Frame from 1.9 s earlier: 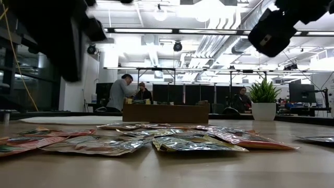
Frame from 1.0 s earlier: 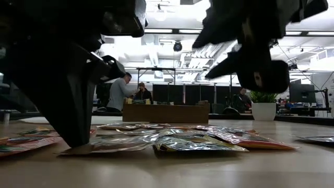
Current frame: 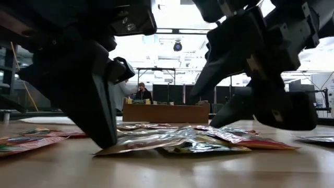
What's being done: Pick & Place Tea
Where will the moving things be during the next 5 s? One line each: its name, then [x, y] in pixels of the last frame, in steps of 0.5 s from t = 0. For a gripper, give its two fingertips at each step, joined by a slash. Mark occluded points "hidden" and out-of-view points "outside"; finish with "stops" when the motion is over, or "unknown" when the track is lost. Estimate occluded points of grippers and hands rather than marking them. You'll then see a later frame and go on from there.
brown foil tea packet: [148, 142] [168, 139] [175, 135] [177, 133] [186, 106] [205, 53] [193, 59] [183, 65] [177, 76] [170, 86] [167, 91]
robot's left gripper: [100, 170]/[100, 170] [122, 163]/[122, 163] [133, 159]/[133, 159] [122, 139]/[121, 139] [108, 63]/[107, 63] [116, 46]/[115, 46] [149, 21]/[149, 21] outside outside outside outside
robot's right gripper: [194, 97]/[212, 124] [185, 110]/[203, 135] [193, 122]/[201, 133] [199, 129]/[200, 129] [199, 87]/[199, 87] [222, 36]/[222, 36] [205, 36]/[205, 36] [185, 66]/[185, 66] [173, 84]/[173, 84] [170, 84]/[170, 84] [172, 90]/[172, 90]

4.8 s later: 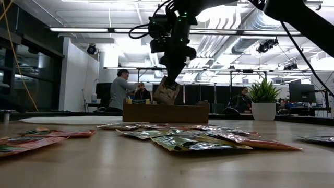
robot's left gripper: outside outside outside outside outside outside [229, 13]/[229, 12] [270, 47]/[271, 46] [310, 40]/[311, 38] [296, 64]/[297, 63] [286, 78]/[287, 77]
robot's right gripper: [170, 84]/[170, 84] [173, 92]/[173, 92] [174, 90]/[172, 90] [189, 48]/[187, 50] [220, 5]/[220, 7] [247, 6]/[247, 6] [275, 56]/[275, 56] outside outside outside outside

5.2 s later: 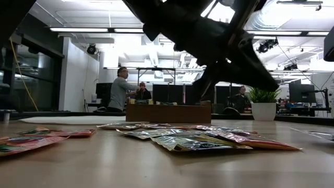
brown foil tea packet: [322, 136] [314, 136] [302, 135] [299, 134] [281, 131] [282, 132] [283, 133] [224, 94] [190, 76] [173, 70] [166, 79]
robot's left gripper: [275, 91]/[276, 89] [270, 103]/[272, 101] [263, 121]/[265, 120] [258, 136]/[275, 122] [258, 134]/[275, 121] [265, 128]/[266, 128] [264, 127]/[264, 127] [215, 76]/[215, 76] [171, 63]/[171, 63] [161, 64]/[161, 64] [161, 76]/[161, 76]
robot's right gripper: outside outside [331, 146]/[331, 146] [328, 145]/[328, 145] [302, 137]/[302, 137] [302, 137]/[302, 137] [313, 98]/[309, 106] [309, 59]/[305, 69] [306, 53]/[302, 64] [299, 51]/[297, 62] [295, 52]/[293, 62]

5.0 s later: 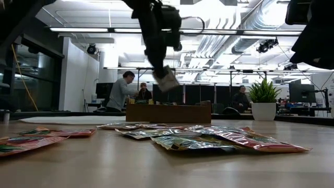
brown foil tea packet: [166, 79] [166, 86] [165, 94] [166, 97] [165, 99] hidden hidden hidden hidden hidden hidden
robot's left gripper: [161, 76]/[161, 76] [162, 86]/[162, 86] [162, 88]/[162, 88] [160, 95]/[160, 95] [161, 95]/[160, 94] [157, 86]/[156, 86] [166, 68]/[165, 68] [139, 78]/[137, 78] [98, 94]/[96, 92] [78, 107]/[75, 104] [82, 113]/[78, 111]
robot's right gripper: [295, 52]/[293, 62] [290, 50]/[289, 61] [290, 50]/[289, 60] [290, 50]/[289, 60] [290, 51]/[289, 61] [290, 51]/[289, 61] [285, 42]/[282, 53] [262, 20]/[259, 32] [205, 36]/[204, 39] [137, 70]/[137, 70] [127, 104]/[127, 104]

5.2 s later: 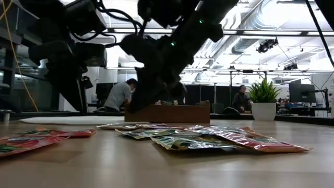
brown foil tea packet: [120, 127] [120, 126] [120, 125] [118, 126] [116, 126] [116, 128] [122, 126] [134, 110] [151, 75] [159, 73] [165, 79]
robot's left gripper: [83, 113]/[79, 110] [90, 109]/[87, 106] [99, 110]/[99, 106] [108, 128]/[112, 122] [115, 129]/[120, 123] [116, 128]/[116, 128] [114, 129]/[114, 129] [127, 103]/[127, 103] [143, 64]/[143, 64] [157, 47]/[157, 47] [156, 66]/[156, 66]
robot's right gripper: [129, 110]/[129, 110] [130, 128]/[130, 128] [134, 133]/[134, 133] [136, 135]/[136, 135] [137, 138]/[137, 138] [137, 138]/[137, 138] [148, 90]/[148, 90] [191, 15]/[191, 15] [224, 7]/[224, 7] stops

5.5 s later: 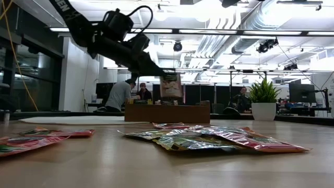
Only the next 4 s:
brown foil tea packet: [171, 85] [169, 91] [168, 97] [167, 99] [166, 102] [166, 106] stops
robot's left gripper: [165, 75]/[165, 75] [164, 86]/[164, 86] [159, 92]/[159, 92] [157, 94]/[157, 94] [158, 93]/[158, 93] [159, 91]/[161, 90] [154, 79]/[156, 78] [128, 74]/[130, 68] [116, 80]/[120, 70]
robot's right gripper: [223, 7]/[223, 7] [223, 7]/[223, 7] [223, 7]/[223, 7] [223, 7]/[223, 7] [223, 7]/[223, 7] [223, 7]/[223, 7] [219, 18]/[219, 18] [198, 36]/[198, 36] [180, 84]/[180, 84]

